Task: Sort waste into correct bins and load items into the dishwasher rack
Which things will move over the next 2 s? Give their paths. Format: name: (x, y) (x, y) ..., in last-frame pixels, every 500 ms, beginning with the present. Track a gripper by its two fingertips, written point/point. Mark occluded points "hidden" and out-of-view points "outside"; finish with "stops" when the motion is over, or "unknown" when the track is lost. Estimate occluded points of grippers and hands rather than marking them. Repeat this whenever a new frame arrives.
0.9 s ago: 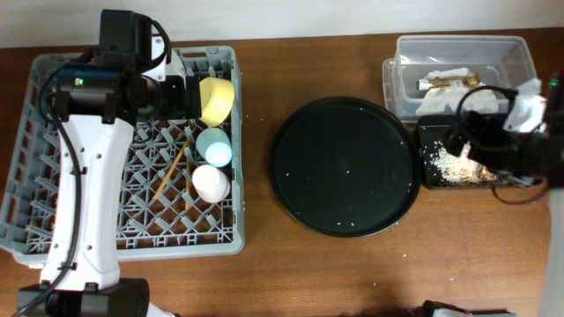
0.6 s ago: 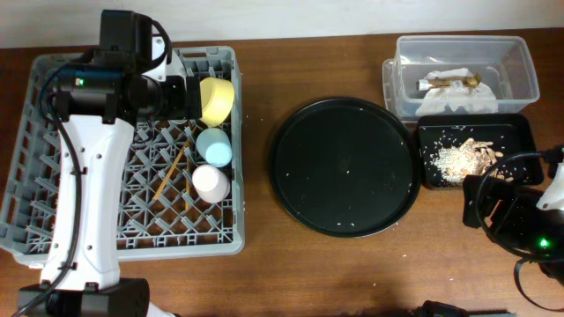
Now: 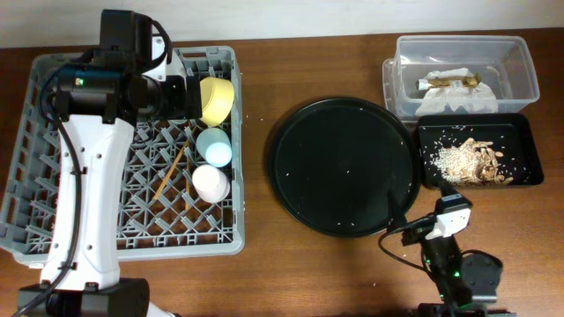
robot's left gripper: (145, 103)/(196, 101) (145, 103)/(196, 101) (108, 143)/(165, 138) (133, 205)/(182, 199) (135, 205)/(183, 200)

